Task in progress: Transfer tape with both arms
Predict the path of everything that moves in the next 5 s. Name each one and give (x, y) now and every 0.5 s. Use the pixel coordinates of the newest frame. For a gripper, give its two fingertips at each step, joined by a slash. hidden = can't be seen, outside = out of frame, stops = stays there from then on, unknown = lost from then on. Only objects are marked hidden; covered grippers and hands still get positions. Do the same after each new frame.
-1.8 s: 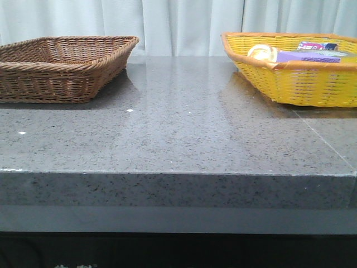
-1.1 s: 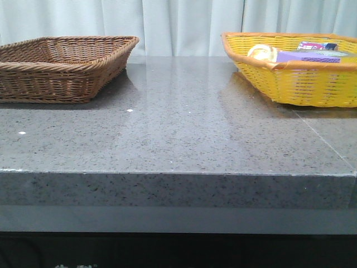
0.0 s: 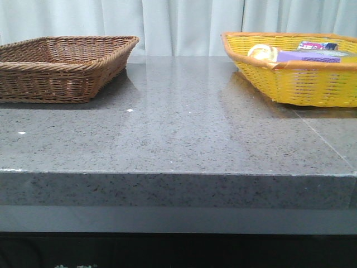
yellow tape roll: (329, 66) (329, 66) (329, 66) (329, 66) (329, 66) (329, 66) (329, 66) (328, 66) (326, 61) (301, 26) (262, 16)
robot's left gripper: outside outside outside outside outside outside outside (6, 0)/outside outside outside outside
robot's right gripper: outside outside outside outside outside outside (343, 26)/outside (331, 62)/(356, 63) (336, 64)/(348, 65) (343, 12)/(355, 14) outside

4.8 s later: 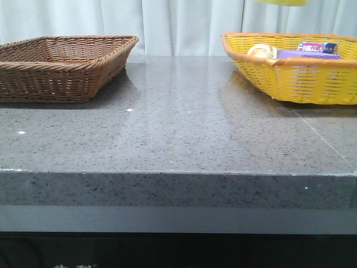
yellow tape roll: (282, 0) (226, 46) (171, 91) (169, 92) (169, 92) (169, 92) (169, 92) (169, 92) (169, 92) (159, 78) (132, 38)
robot's left gripper: outside outside outside outside outside outside outside/(144, 3) (166, 56)/(181, 67) (174, 90)/(189, 102) (180, 99)/(185, 103) (181, 44)/(187, 48)
robot's right gripper: outside (177, 44)/(188, 43) (172, 73)/(192, 68) outside outside outside stops

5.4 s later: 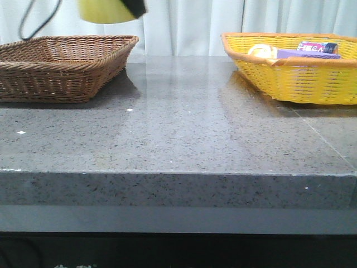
yellow tape roll: (109, 4) (68, 21) (47, 39) (57, 61) stops
robot's left gripper: (124, 8)/(132, 10) (62, 21)/(70, 23) (68, 52)/(78, 54) (66, 42)/(84, 45) outside outside outside outside outside stops

